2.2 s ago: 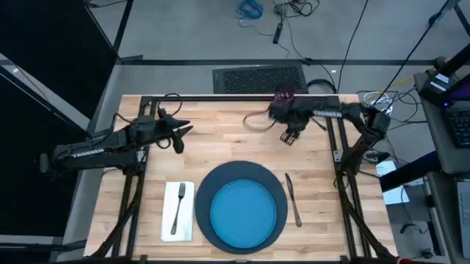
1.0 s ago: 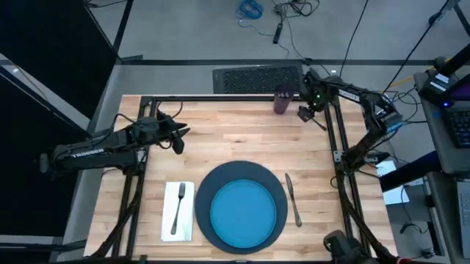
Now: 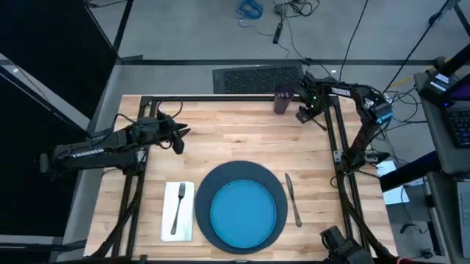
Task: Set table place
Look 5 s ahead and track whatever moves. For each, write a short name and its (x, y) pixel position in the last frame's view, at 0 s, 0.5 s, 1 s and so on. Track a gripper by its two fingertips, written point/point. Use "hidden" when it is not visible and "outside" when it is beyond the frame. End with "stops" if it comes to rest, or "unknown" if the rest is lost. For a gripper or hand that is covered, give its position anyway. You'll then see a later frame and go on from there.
metal spoon: (315, 121) (314, 121) (314, 119) (313, 118) (310, 143) (307, 169) hidden hidden hidden hidden hidden
right gripper: (306, 120)/(313, 114) (308, 119)/(312, 116) (309, 117)/(312, 115) (308, 115)/(311, 113) (307, 140)/(310, 139) (305, 165)/(309, 165) (306, 182)/(310, 182) (306, 185)/(310, 185) stops

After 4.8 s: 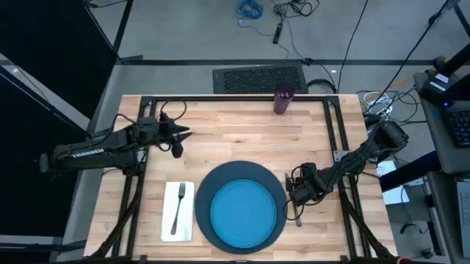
right gripper: (305, 187)/(308, 187) (305, 188)/(308, 188) (307, 197)/(311, 197) (307, 200)/(312, 200) (306, 200)/(314, 200) (304, 194)/(314, 194) (297, 173)/(307, 173) (285, 128)/(294, 126) (291, 98)/(296, 91) (283, 94)/(290, 88) (281, 99)/(286, 95)

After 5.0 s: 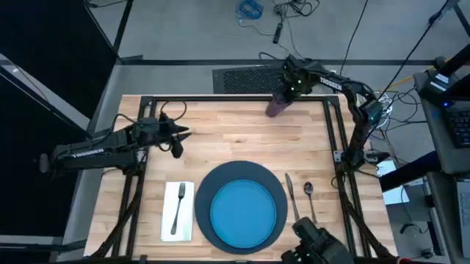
purple plastic cup: (280, 102) (269, 105) (258, 149) (255, 161) (257, 159) (260, 156) (263, 154) (264, 155) (267, 154) (266, 150) (266, 146)
right gripper: (281, 99)/(286, 95) (272, 102)/(277, 100) (258, 148)/(263, 147) (254, 160)/(260, 160) (257, 158)/(262, 159) (260, 156)/(265, 156) (263, 153)/(268, 154) (264, 154)/(269, 155) (266, 152)/(271, 154) (266, 148)/(271, 149) (265, 144)/(271, 146)

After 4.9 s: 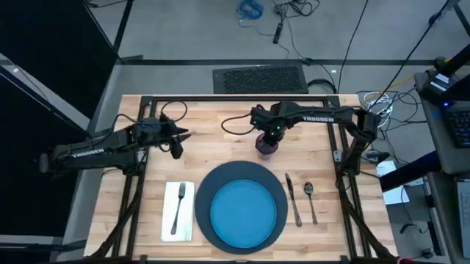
left gripper: (191, 135)/(189, 131) (191, 135)/(189, 131) (191, 135)/(189, 131) (191, 135)/(189, 131) (190, 131)/(188, 127) (189, 127)/(187, 122) (188, 122)/(186, 117) (188, 121)/(186, 116) (191, 126)/(189, 121) (192, 134)/(191, 130) (189, 139)/(188, 134)
right gripper: (265, 144)/(270, 146) (263, 144)/(272, 147) (262, 137)/(272, 142) (268, 134)/(278, 139) (285, 140)/(293, 146) (304, 148)/(310, 155) (315, 155)/(318, 163) (296, 162)/(298, 169) stops

